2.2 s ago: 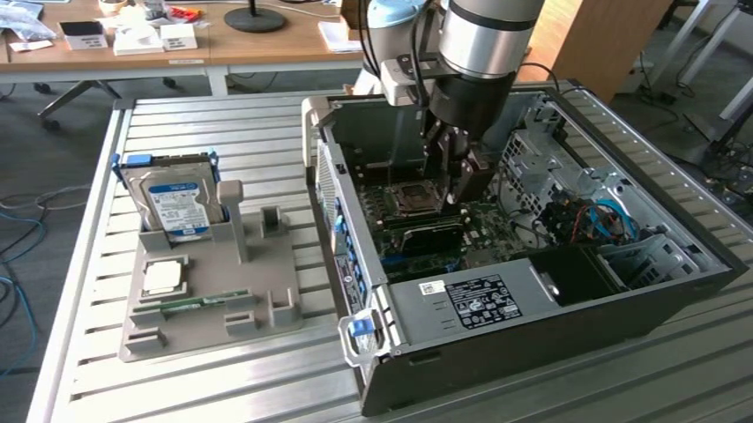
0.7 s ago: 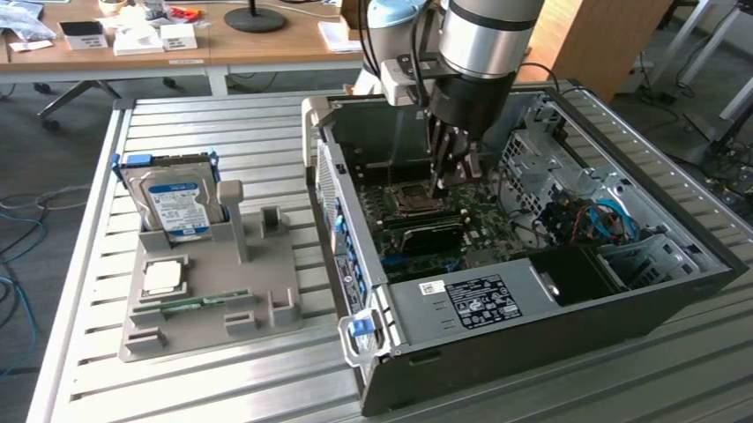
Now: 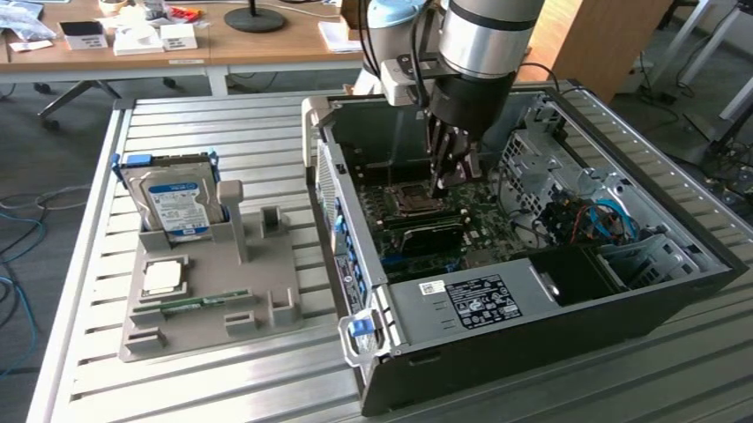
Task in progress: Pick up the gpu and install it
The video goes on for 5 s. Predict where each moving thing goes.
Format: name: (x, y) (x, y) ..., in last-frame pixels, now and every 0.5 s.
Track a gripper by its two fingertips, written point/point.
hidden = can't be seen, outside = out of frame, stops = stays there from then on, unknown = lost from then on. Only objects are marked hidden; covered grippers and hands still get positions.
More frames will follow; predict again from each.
gripper: (437, 196)/(437, 196) (437, 196)/(437, 196) (437, 197)/(437, 198) (436, 200)/(436, 200) (435, 203)/(435, 203) (434, 205)/(434, 205) (433, 206)/(433, 206) (432, 210)/(432, 211) stops

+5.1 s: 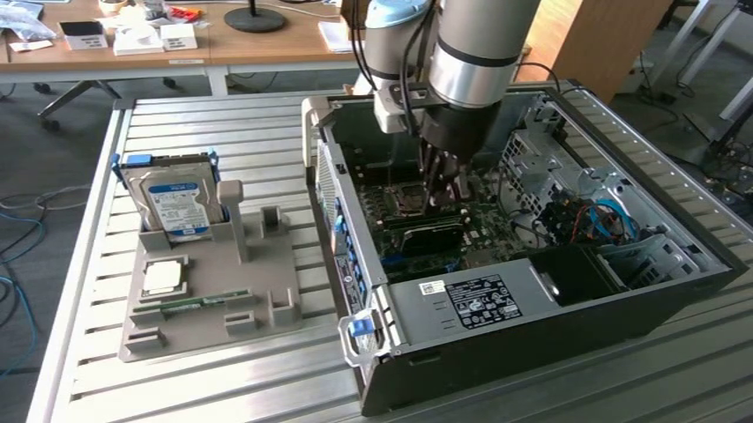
gripper: (430, 212)/(431, 212) (428, 214)/(429, 214) (427, 217)/(427, 217) (427, 217)/(427, 218) (426, 221)/(426, 221) (425, 222)/(425, 222) stops

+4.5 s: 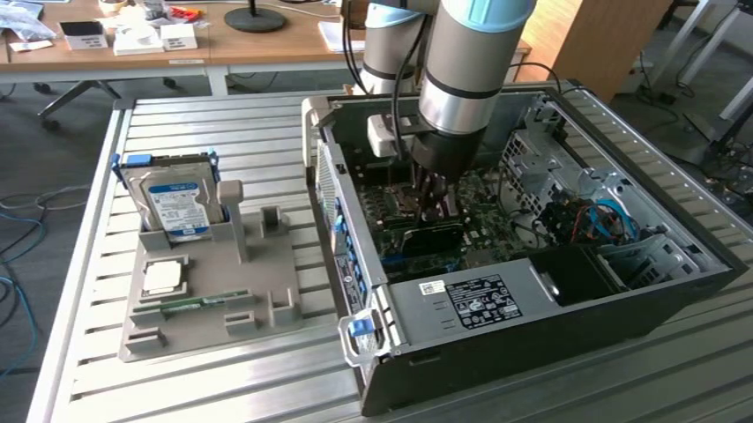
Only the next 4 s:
gripper: (423, 226)/(423, 226) (423, 227)/(423, 227) (423, 227)/(423, 228) (422, 228)/(423, 228) (422, 228)/(422, 228) (422, 228)/(422, 228) (423, 225)/(423, 226) (425, 218)/(425, 219) (427, 209)/(427, 210)

